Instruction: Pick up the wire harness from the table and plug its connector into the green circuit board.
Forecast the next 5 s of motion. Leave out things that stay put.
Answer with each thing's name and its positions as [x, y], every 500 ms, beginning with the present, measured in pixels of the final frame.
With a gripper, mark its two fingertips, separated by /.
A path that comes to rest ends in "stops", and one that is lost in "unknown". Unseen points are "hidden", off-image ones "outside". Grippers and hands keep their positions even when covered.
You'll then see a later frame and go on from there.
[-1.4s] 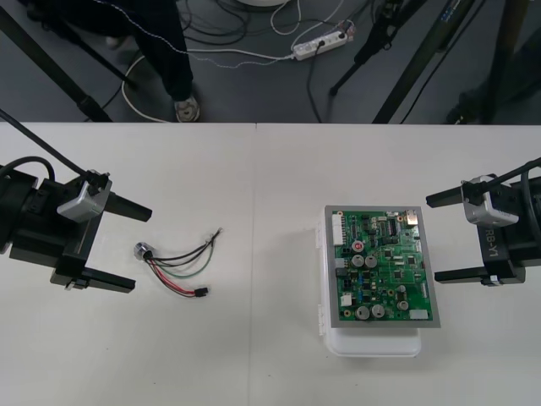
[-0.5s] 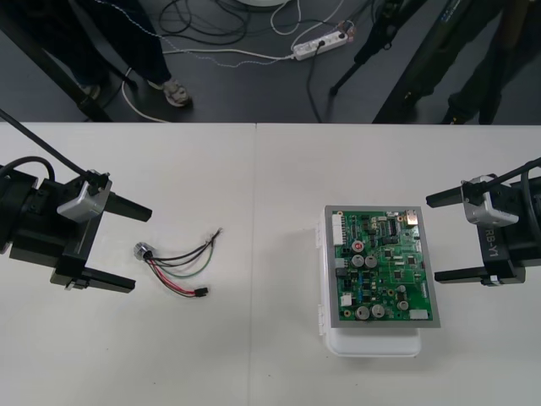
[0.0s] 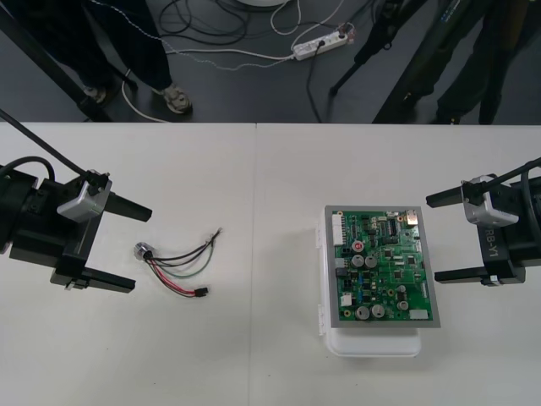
robot's left gripper: [128, 287]/[145, 224] [128, 287]/[145, 224] [128, 287]/[145, 224] [130, 293]/[147, 231] [141, 294]/[155, 234] [133, 288]/[145, 229] [113, 276]/[126, 218] [102, 257]/[118, 200] [86, 248]/[112, 194] [84, 255]/[119, 209] [100, 257]/[135, 217]
robot's right gripper: [435, 269]/[428, 204] [435, 269]/[428, 204] [435, 269]/[428, 204] [437, 283]/[430, 219] [432, 286]/[423, 220] [401, 284]/[393, 214] [372, 272]/[370, 201] [349, 253]/[352, 182] [339, 246]/[340, 173] [332, 243]/[326, 175] [318, 243]/[313, 174]

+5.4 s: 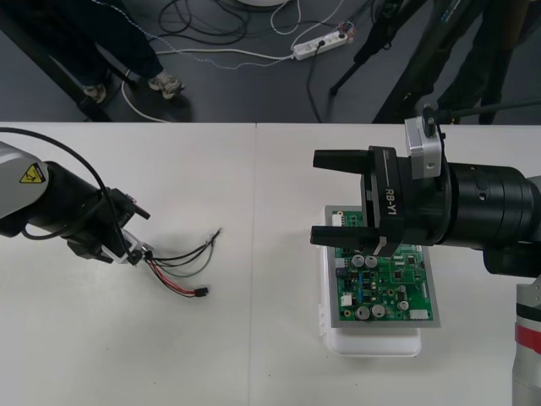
wire harness: [177, 262] [177, 262] [177, 262] [177, 262] [177, 262] [178, 261] [179, 261] [179, 261] [181, 258] [188, 253] [178, 242]
robot's left gripper: [107, 260]/[140, 222] [109, 260]/[139, 223] [120, 270]/[153, 238] [128, 271]/[161, 239] [129, 271]/[161, 240] [128, 271]/[161, 240] [135, 260]/[147, 249] [136, 260]/[147, 249] [137, 260]/[149, 248] [146, 262]/[157, 249] [144, 252]/[154, 237]
robot's right gripper: [310, 226]/[312, 158] [310, 224]/[313, 155] [315, 223]/[320, 153] [312, 214]/[317, 146] [320, 205]/[321, 139] [317, 211]/[316, 145] [311, 211]/[311, 145] stops

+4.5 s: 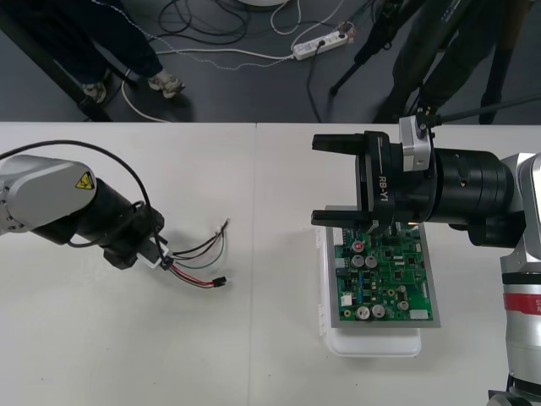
wire harness: [188, 253] [178, 242] [168, 231] [158, 220] [180, 237] [201, 254] [232, 267] [266, 280] [277, 277] [287, 273] [296, 267]
robot's left gripper: [146, 262]/[157, 249] [144, 252]/[154, 237] [135, 241]/[146, 225] [117, 243]/[128, 224] [117, 270]/[128, 249] [155, 302]/[166, 278] [201, 336]/[213, 308] [223, 366]/[235, 339] [238, 373]/[249, 346] [253, 361]/[259, 337] [262, 355]/[267, 332]
robot's right gripper: [311, 208]/[311, 142] [311, 208]/[311, 142] [311, 208]/[311, 142] [311, 208]/[311, 141] [311, 207]/[311, 140] [312, 207]/[311, 140] [312, 207]/[312, 139] [311, 208]/[310, 140] [327, 213]/[321, 141] [346, 211]/[337, 138] [367, 203]/[356, 133]

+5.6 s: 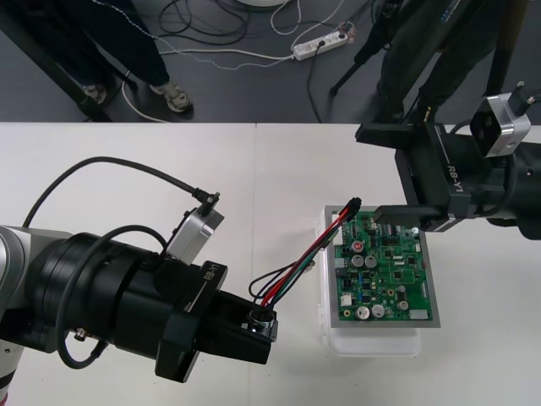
robot's left gripper: [262, 356]/[267, 333] [262, 356]/[267, 333] [262, 356]/[267, 333] [262, 356]/[267, 333] [262, 356]/[267, 333] [262, 356]/[267, 333] [262, 356]/[267, 333] [262, 356]/[267, 333] [263, 355]/[268, 332] [259, 374]/[271, 317] [257, 381]/[272, 314]
robot's right gripper: [376, 205]/[359, 133] [365, 239]/[334, 165] [371, 238]/[332, 161] [383, 252]/[334, 177] [389, 252]/[336, 175] [387, 264]/[329, 184] [381, 256]/[334, 190] [359, 224]/[352, 215] [361, 219]/[354, 211] stops

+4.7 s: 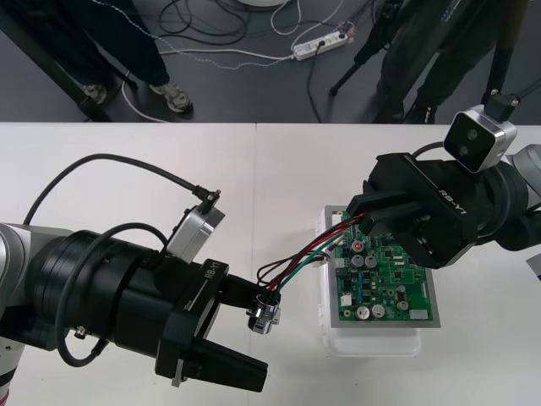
wire harness: [302, 264] [300, 259] [301, 258] [309, 262] [293, 263] [283, 263] [289, 256] [292, 224] [283, 227] [281, 223] [285, 223]
robot's left gripper: [257, 381]/[272, 314] [257, 380]/[272, 313] [246, 342]/[256, 283] [226, 294]/[230, 245] [216, 256]/[216, 209] [220, 237]/[224, 179] [223, 253]/[233, 169] [237, 271]/[249, 174] [247, 279]/[261, 180] [262, 292]/[275, 195] [269, 284]/[277, 196]
robot's right gripper: [362, 218]/[355, 209] [364, 216]/[357, 207] [363, 216]/[356, 208] [353, 228]/[346, 220] [332, 243]/[326, 233] [321, 250]/[316, 239] [313, 237]/[310, 227] [311, 203]/[310, 193] [302, 207]/[301, 197] [299, 204]/[299, 194] [302, 202]/[302, 192]

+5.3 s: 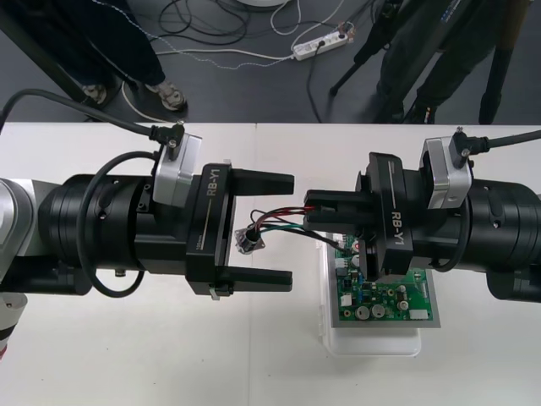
wire harness: [287, 228] [288, 226] [289, 226] [286, 240] [287, 239] [288, 234] [289, 233] [290, 233] [268, 222] [249, 228] [240, 247]
robot's left gripper: [285, 282]/[289, 197] [292, 279]/[293, 195] [299, 276]/[300, 193] [302, 234]/[301, 217] [301, 218]/[301, 216] [301, 218]/[301, 216] [302, 218]/[301, 215] [302, 217]/[302, 215] [277, 205]/[277, 203] [246, 216]/[246, 214] [228, 241]/[228, 240]
robot's right gripper: [304, 211]/[304, 201] [306, 208]/[306, 198] [306, 207]/[307, 197] [306, 207]/[306, 197] [308, 206]/[308, 196] [308, 215]/[309, 186] [307, 245]/[309, 160] [306, 245]/[309, 161] [337, 261]/[334, 181] [351, 264]/[347, 189] [377, 278]/[368, 209]

